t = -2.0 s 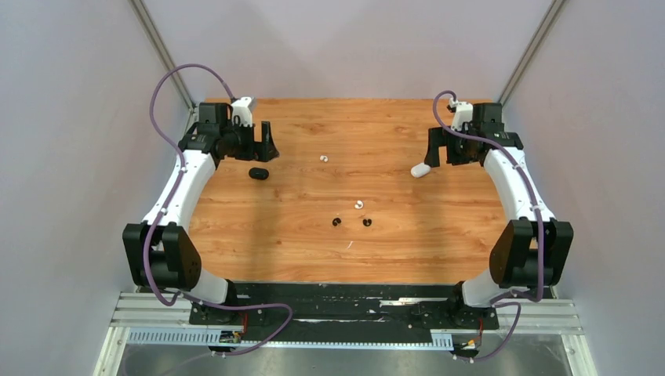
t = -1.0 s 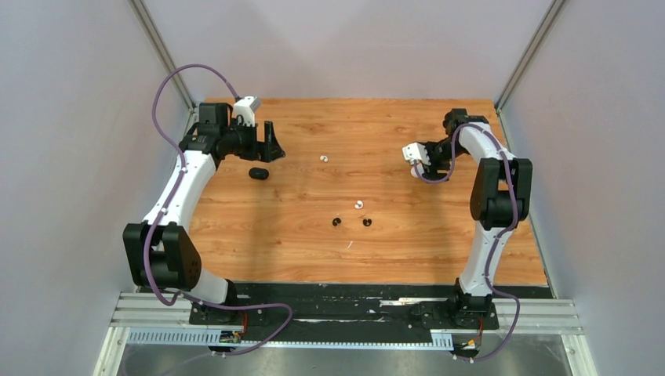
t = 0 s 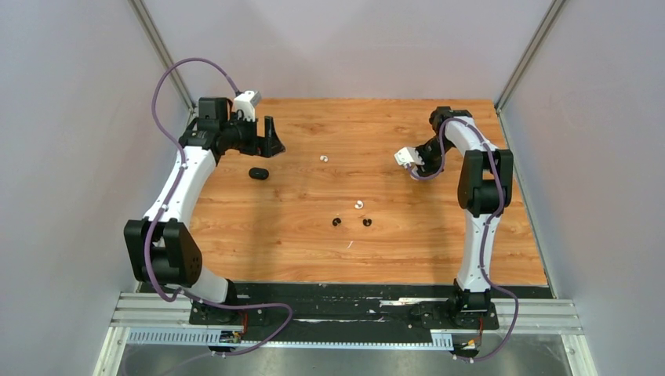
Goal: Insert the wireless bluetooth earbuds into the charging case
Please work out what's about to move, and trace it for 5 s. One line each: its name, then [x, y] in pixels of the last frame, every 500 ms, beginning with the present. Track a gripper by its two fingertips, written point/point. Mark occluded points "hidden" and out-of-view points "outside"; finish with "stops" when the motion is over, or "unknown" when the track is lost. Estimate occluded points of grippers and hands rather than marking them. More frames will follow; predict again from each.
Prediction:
white charging case: [418, 172] [413, 177] [382, 155] [354, 139] [347, 135] [342, 132] [345, 124] [342, 141] [341, 153] stops
robot's left gripper: [262, 144]/[284, 148] [268, 144]/[289, 147] [296, 139]/[313, 142] [331, 124]/[340, 129] [337, 120]/[343, 124] [343, 124]/[346, 127] [344, 123]/[347, 125] [337, 143]/[338, 149] [341, 154]/[341, 162] stops
robot's right gripper: [425, 177]/[418, 166] [419, 181]/[416, 171] [393, 170]/[396, 159] [359, 135]/[364, 123] [352, 132]/[358, 120] [346, 131]/[352, 119] [339, 146]/[353, 115] [359, 150]/[364, 124] [352, 164]/[354, 145] [346, 159]/[349, 141] [348, 145]/[353, 128]

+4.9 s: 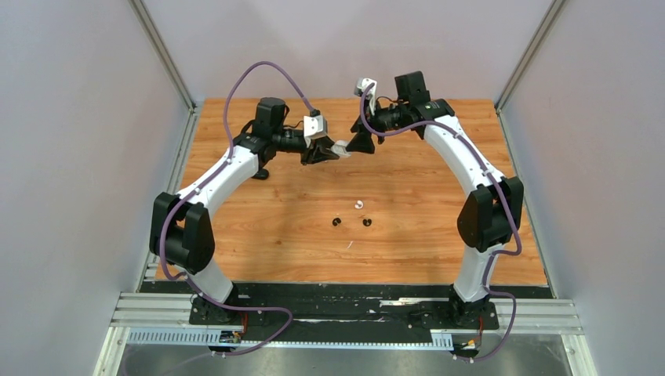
white charging case: [340, 150] [343, 149] [344, 143] [344, 142] [348, 144] [354, 149] [346, 155] [340, 159] stops
robot's left gripper: [339, 150]/[340, 157] [341, 149]/[342, 156] [341, 145]/[342, 150] [342, 144]/[343, 150] [342, 145]/[344, 151] [322, 131]/[329, 140] [328, 137]/[334, 142] [334, 140]/[338, 145] [337, 144]/[341, 148] stops
robot's right gripper: [347, 148]/[352, 131] [348, 143]/[353, 126] [352, 142]/[355, 132] [352, 142]/[353, 136] [353, 144]/[354, 143] [363, 143]/[363, 142] [353, 147]/[353, 146] [347, 153]/[347, 151] stops

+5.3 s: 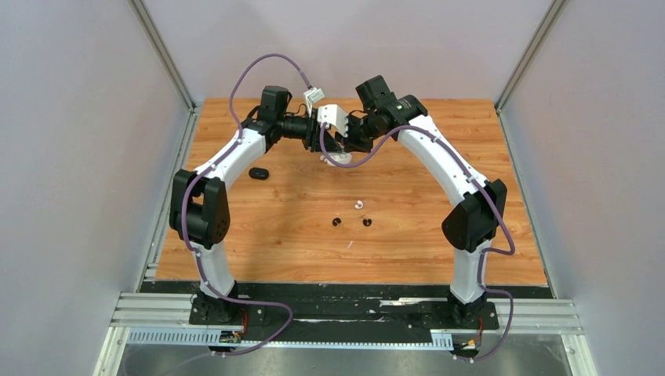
white charging case: [339, 158] [338, 156] [337, 153] [333, 150] [321, 152] [309, 155] stops
robot's left gripper: [339, 146]/[342, 149] [340, 147]/[341, 149] [339, 144]/[340, 145] [335, 142]/[336, 145] [317, 145]/[318, 149] [309, 145]/[311, 148] stops
robot's right gripper: [346, 151]/[346, 149] [346, 151]/[346, 149] [347, 151]/[348, 137] [380, 147]/[390, 131] [370, 186]/[379, 180] [367, 185]/[369, 174] [362, 194]/[362, 189] [361, 204]/[360, 199] [363, 207]/[360, 201] [361, 210]/[358, 203] [359, 205]/[356, 198]

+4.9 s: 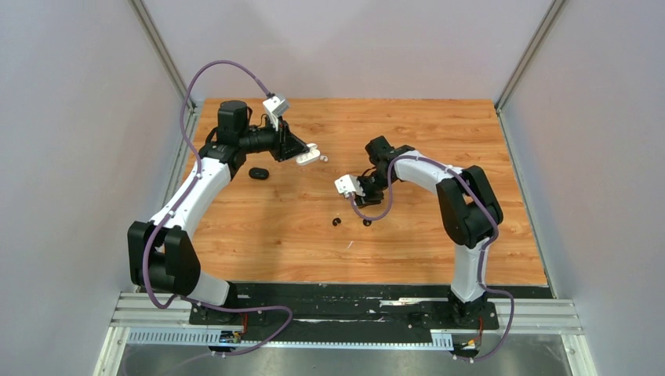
white earbud: [356, 204] [353, 199] [351, 196] [350, 197] [350, 198] [350, 198] [351, 198] [351, 197] [350, 197] [351, 197] [346, 182]
robot's right gripper: [360, 207]/[357, 200] [359, 203]/[357, 198] [355, 198]/[353, 191] [349, 191]/[348, 184] [351, 195]/[349, 188] [352, 199]/[350, 192] [352, 201]/[351, 198] [351, 200]/[350, 196] [350, 199]/[349, 195] [350, 197]/[350, 195] [355, 182]/[355, 181]

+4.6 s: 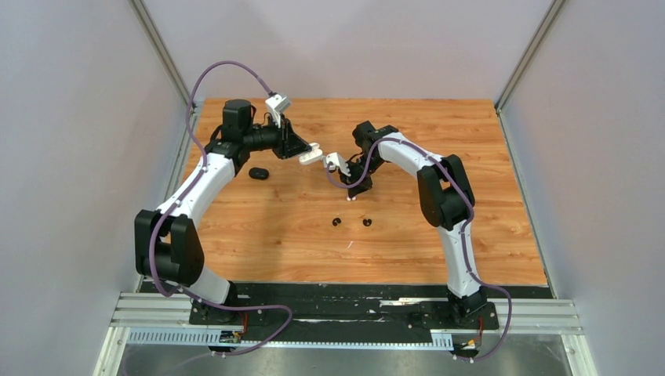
white charging case: [311, 154] [320, 151] [330, 149] [336, 147] stops
white earbud: [351, 197] [344, 176] [336, 155] [331, 141] hidden hidden hidden hidden hidden hidden hidden
robot's left gripper: [309, 145]/[311, 147] [310, 140]/[312, 142] [333, 140]/[334, 143] [338, 134]/[340, 137] stops
robot's right gripper: [350, 197]/[350, 196] [358, 168]/[357, 167] [339, 138]/[338, 136] [333, 143]/[333, 142] [331, 144]/[331, 143] [332, 144]/[332, 143] [333, 146]/[333, 144] [332, 147]/[332, 146] [334, 149]/[333, 148] [334, 153]/[332, 146] [333, 145]/[331, 134]

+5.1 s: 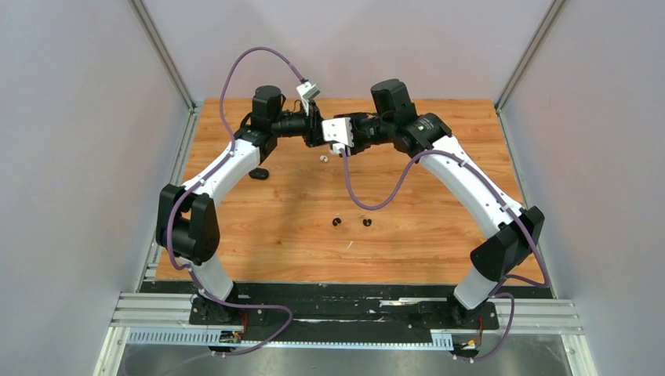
white charging case: [340, 145] [340, 147] [341, 149] [338, 150] [335, 151] [319, 155] [295, 162] [283, 167] stops
white earbud: hidden [343, 150] hidden hidden [339, 153] [325, 156] [300, 162] [288, 167] stops
robot's left gripper: [341, 135]/[343, 137] [341, 137]/[343, 139] [343, 138]/[344, 140] [343, 139]/[344, 142] [342, 140]/[343, 143] [304, 138]/[306, 140] [282, 150]/[285, 152] [279, 160]/[282, 162] stops
robot's right gripper: [334, 144]/[332, 129] [341, 150]/[344, 115] [337, 154]/[340, 120] [336, 152]/[339, 119] [335, 148]/[340, 115] [345, 128]/[357, 104] [339, 152]/[351, 136] [327, 156]/[338, 140] [326, 155]/[337, 138] [325, 158]/[335, 141] [324, 159]/[333, 143]

